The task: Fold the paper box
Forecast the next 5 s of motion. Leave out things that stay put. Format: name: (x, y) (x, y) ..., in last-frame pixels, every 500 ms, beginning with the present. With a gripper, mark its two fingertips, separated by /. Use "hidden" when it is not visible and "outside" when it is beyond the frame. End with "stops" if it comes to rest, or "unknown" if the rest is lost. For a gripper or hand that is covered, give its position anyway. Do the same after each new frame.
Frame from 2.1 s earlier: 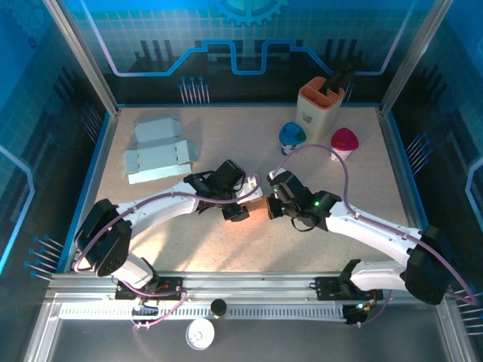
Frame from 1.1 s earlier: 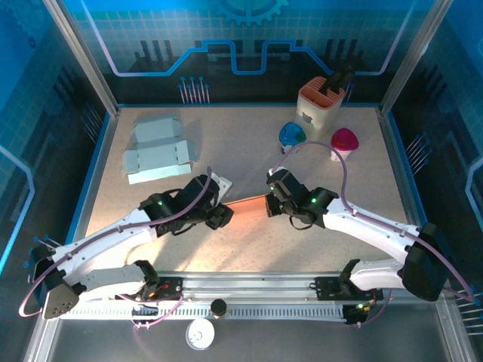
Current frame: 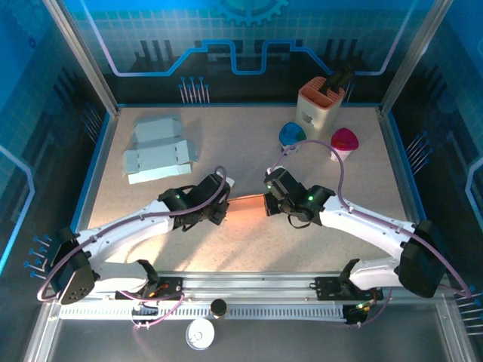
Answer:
robot's left gripper: (218, 205)/(220, 206) (222, 204)/(223, 204) (224, 202)/(224, 202) (223, 202)/(224, 202) (224, 201)/(224, 201) (224, 202)/(225, 202) (229, 205)/(229, 205) (231, 208)/(232, 208) (230, 208)/(230, 208) (226, 210)/(233, 210) (219, 207)/(232, 205)
robot's right gripper: (271, 198)/(271, 198) (272, 198)/(272, 198) (273, 198)/(273, 198) (270, 197)/(270, 197) (270, 196)/(270, 196) (270, 197)/(270, 197) (267, 202)/(282, 202) (274, 197)/(284, 213) (273, 200)/(278, 214) stops

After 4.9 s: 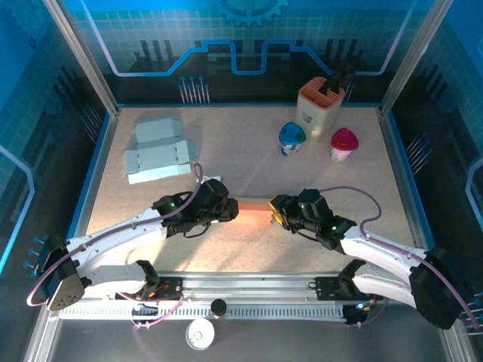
orange paper box: (250, 211) (249, 210) (248, 210) (251, 209) (254, 208) (257, 207) (265, 210) (271, 210) (273, 209) (294, 202) (311, 199)
robot's left gripper: (221, 208)/(234, 207) (221, 205)/(230, 203) (221, 208)/(228, 207) (218, 207)/(228, 204) (218, 203)/(226, 200) (230, 206)/(234, 204) (238, 213)/(242, 212) (244, 221)/(249, 219) (244, 218)/(253, 216) (262, 214)/(267, 212) (287, 204)/(294, 202)
robot's right gripper: (271, 203)/(275, 212) (271, 204)/(275, 212) (270, 205)/(273, 212) (271, 205)/(274, 211) (270, 204)/(274, 210) (275, 204)/(282, 220) (273, 199)/(278, 223) (279, 202)/(283, 223) (285, 205)/(295, 222) (282, 196)/(297, 203) (294, 199)/(308, 205)

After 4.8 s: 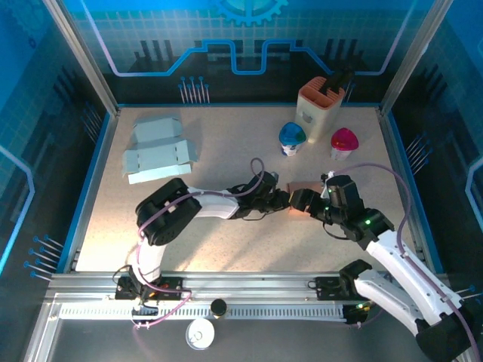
light blue paper box blank: (158, 150) (158, 150) (158, 150) (160, 150) (181, 164) (210, 184) (216, 187) (215, 187) stops
robot's left gripper: (286, 205)/(290, 203) (276, 203)/(285, 201) (189, 174)/(195, 169) (164, 165)/(170, 159) (175, 178)/(178, 173) (228, 205)/(230, 202) (230, 199)/(235, 193) (193, 198)/(200, 192) (181, 190)/(189, 183) (184, 191)/(191, 186) (186, 192)/(192, 187)
robot's right gripper: (293, 198)/(308, 205) (293, 199)/(308, 205) (281, 198)/(295, 202) (254, 200)/(266, 198) (250, 199)/(262, 198) (256, 200)/(266, 206) (255, 196)/(258, 203) (256, 195)/(260, 202) (251, 193)/(255, 200) (250, 192)/(252, 196) (249, 185)/(251, 190)

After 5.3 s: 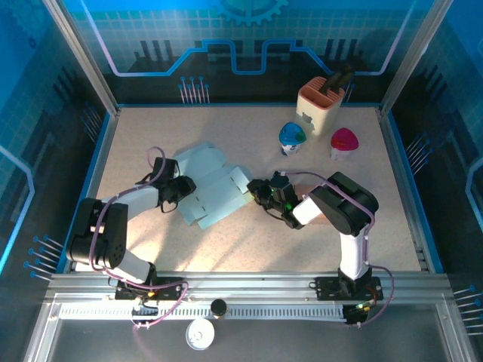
light blue paper box blank: (212, 185) (213, 182) (221, 172) (228, 171) (228, 166) (236, 161) (235, 164) (238, 163) stops
robot's left gripper: (186, 192)/(192, 188) (188, 188)/(197, 184) (222, 196)/(234, 205) (221, 192)/(231, 201) (228, 193)/(229, 193) (230, 177)/(230, 177) (230, 178)/(231, 178) (233, 179)/(233, 180) (222, 173)/(232, 183) (228, 179)/(228, 179) (230, 178)/(230, 178)
robot's right gripper: (248, 185)/(250, 188) (250, 183)/(250, 183) (256, 165)/(256, 165) (263, 168)/(263, 168) (264, 162)/(266, 167) (267, 154)/(276, 164) (251, 157)/(261, 166) (250, 157)/(253, 160) (255, 156)/(255, 156) (253, 155)/(256, 159) (246, 159)/(251, 164)

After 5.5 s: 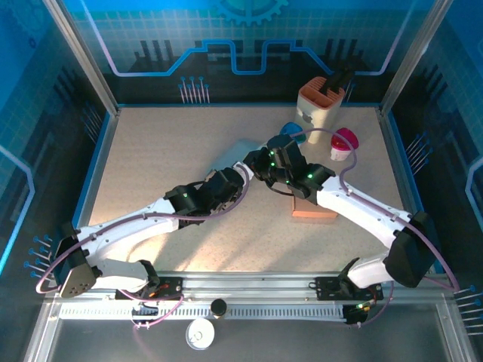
light blue paper box blank: (238, 164) (238, 164) (238, 163) (239, 165) (246, 179) (249, 193) (248, 200) (247, 198) (247, 196) stops
robot's left gripper: (228, 179)/(228, 179) (228, 179)/(228, 179) (229, 179)/(229, 180) (221, 170)/(238, 185) (182, 152)/(201, 151) (186, 168)/(201, 165) (189, 191)/(201, 189) (190, 199)/(197, 199) (199, 204)/(205, 204) (203, 204)/(212, 206) (210, 201)/(217, 203)
robot's right gripper: (246, 161)/(247, 163) (243, 160)/(247, 165) (244, 161)/(247, 164) (246, 163)/(246, 163) (253, 173)/(253, 173) (242, 170)/(242, 170) (235, 174)/(235, 174) stops

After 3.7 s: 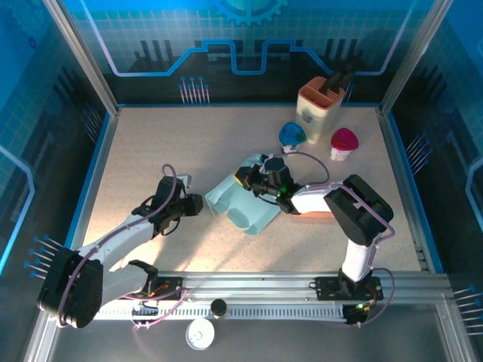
robot's left gripper: (194, 202)/(200, 201) (201, 205)/(209, 205) (207, 202)/(215, 204) (212, 201)/(220, 204) (216, 201)/(224, 204) (222, 203)/(230, 207) (221, 200)/(228, 203) (221, 199)/(228, 202) (222, 198)/(227, 200) (224, 196)/(227, 197) (225, 194)/(226, 194)

